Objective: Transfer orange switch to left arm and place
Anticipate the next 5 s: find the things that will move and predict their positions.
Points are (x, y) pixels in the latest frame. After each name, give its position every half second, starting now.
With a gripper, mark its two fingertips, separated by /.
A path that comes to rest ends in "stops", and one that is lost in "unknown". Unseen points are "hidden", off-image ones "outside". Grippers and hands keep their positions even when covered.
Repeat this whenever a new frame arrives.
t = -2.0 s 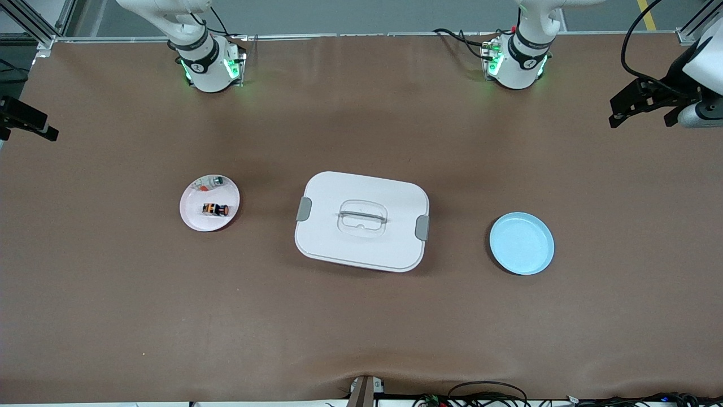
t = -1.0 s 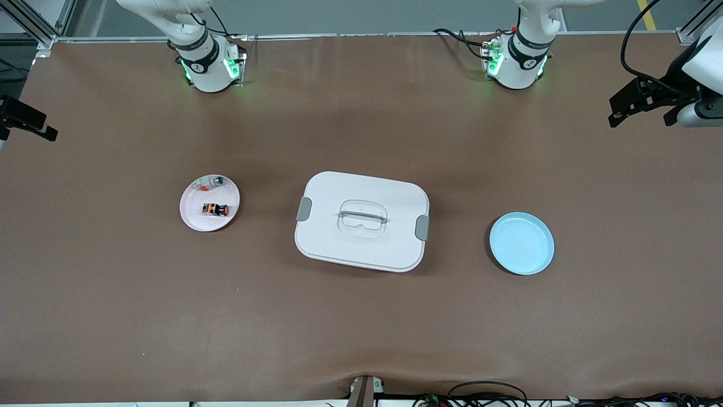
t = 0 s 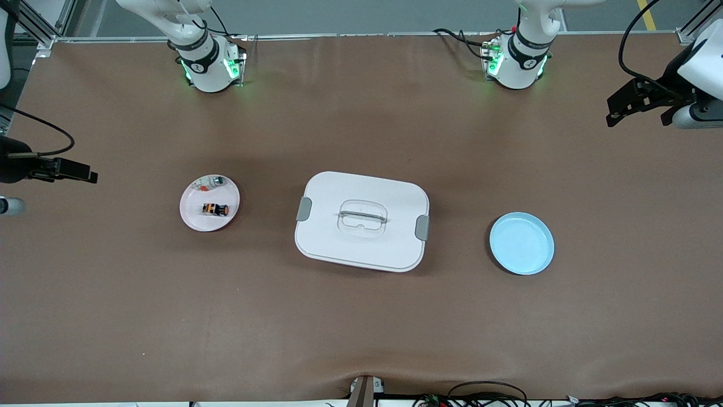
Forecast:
robot's left gripper: (610, 123)/(660, 122) (608, 124)/(657, 123) (605, 125)/(655, 124) (604, 125)/(654, 124) (603, 125)/(652, 124) (601, 125)/(650, 124) (597, 126)/(646, 126) (596, 127)/(644, 127) stops
robot's right gripper: (57, 178)/(96, 179) (123, 195)/(155, 197) (125, 192)/(156, 196) (135, 204)/(165, 208) (171, 212)/(200, 215) (188, 213)/(217, 215) (194, 215)/(222, 216) (198, 214)/(225, 216) stops

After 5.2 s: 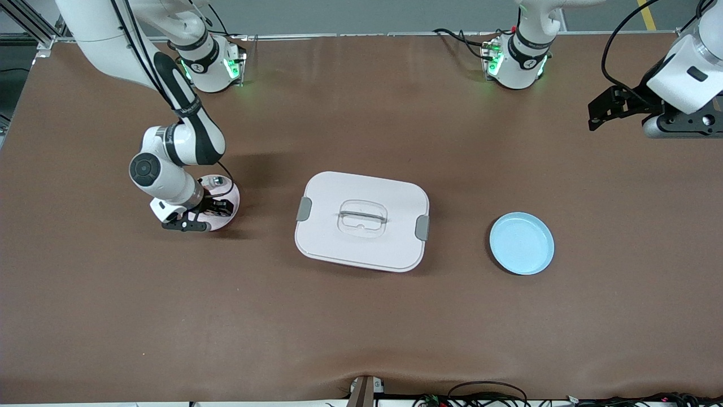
orange and black switch: (218, 208) (213, 202) (215, 196) (242, 195) (303, 189) (351, 184) (377, 184) (403, 183) (418, 184) (425, 185) (429, 185)
robot's left gripper: (592, 127)/(641, 127) (592, 127)/(641, 127) (592, 127)/(640, 127) (578, 127)/(625, 129) (535, 125)/(577, 135) (493, 129)/(527, 146) (464, 129)/(498, 148) (423, 159)/(456, 177) (415, 170)/(446, 185) (410, 171)/(439, 185) (413, 172)/(440, 184)
robot's right gripper: (206, 212)/(228, 213) (203, 204)/(224, 206) (195, 190)/(217, 196) (240, 183)/(254, 203) (309, 181)/(315, 211) (373, 172)/(372, 205) (393, 187)/(390, 221) (412, 178)/(409, 212) (432, 166)/(430, 200) (435, 171)/(432, 204) (438, 166)/(436, 200)

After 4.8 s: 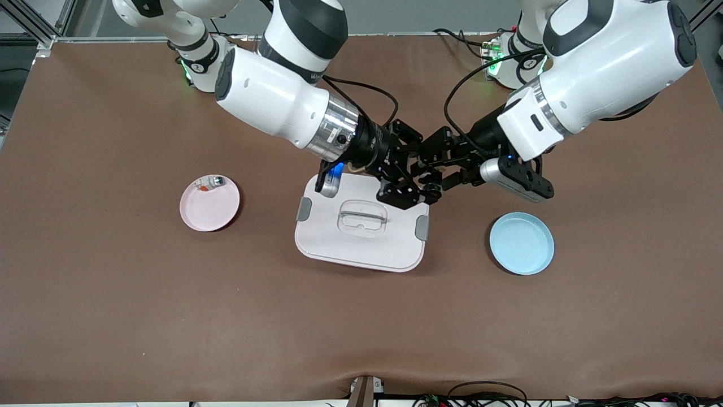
orange and black switch: (428, 185) (430, 185) (435, 187) (454, 189) (498, 199) (514, 209) (528, 216) (533, 225) (528, 235) (526, 241) (524, 245)
robot's left gripper: (413, 171)/(441, 185) (415, 173)/(430, 181) (418, 174)/(433, 181) (439, 176)/(455, 183) (491, 186)/(505, 196) (521, 195)/(532, 207) (528, 210)/(537, 223) (534, 218)/(540, 231) (528, 232)/(531, 245) (526, 238)/(529, 251) (526, 237)/(530, 253)
robot's right gripper: (438, 167)/(436, 200) (438, 167)/(436, 200) (433, 162)/(430, 206) (382, 151)/(393, 192) (308, 142)/(336, 169) (179, 165)/(217, 174) (67, 184)/(107, 181) (57, 174)/(100, 180) (81, 181)/(127, 183) (72, 170)/(119, 172) (50, 159)/(98, 164)

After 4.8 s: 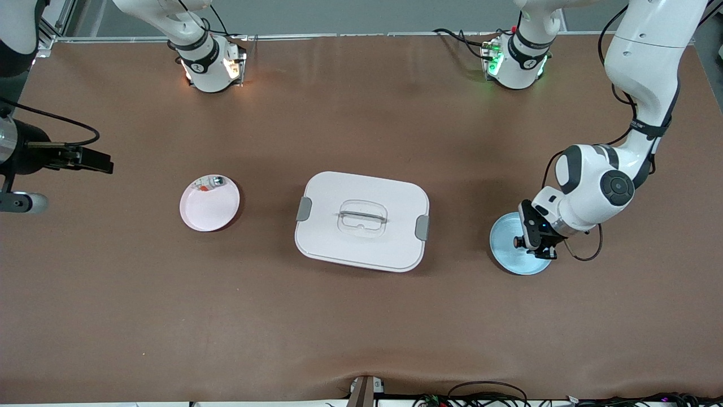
robot's left gripper: (527, 239)/(530, 252) (527, 231)/(533, 258) (534, 227)/(548, 257) (549, 210)/(572, 240) (565, 194)/(600, 217) (582, 181)/(625, 192) (595, 162)/(640, 164) (614, 147)/(662, 147) (627, 138)/(677, 136) (621, 122)/(671, 121) (613, 114)/(662, 111)
robot's right gripper: (61, 165)/(109, 168) (22, 153)/(70, 157) (18, 162)/(66, 165) (26, 158)/(72, 159) (27, 152)/(74, 151) stops

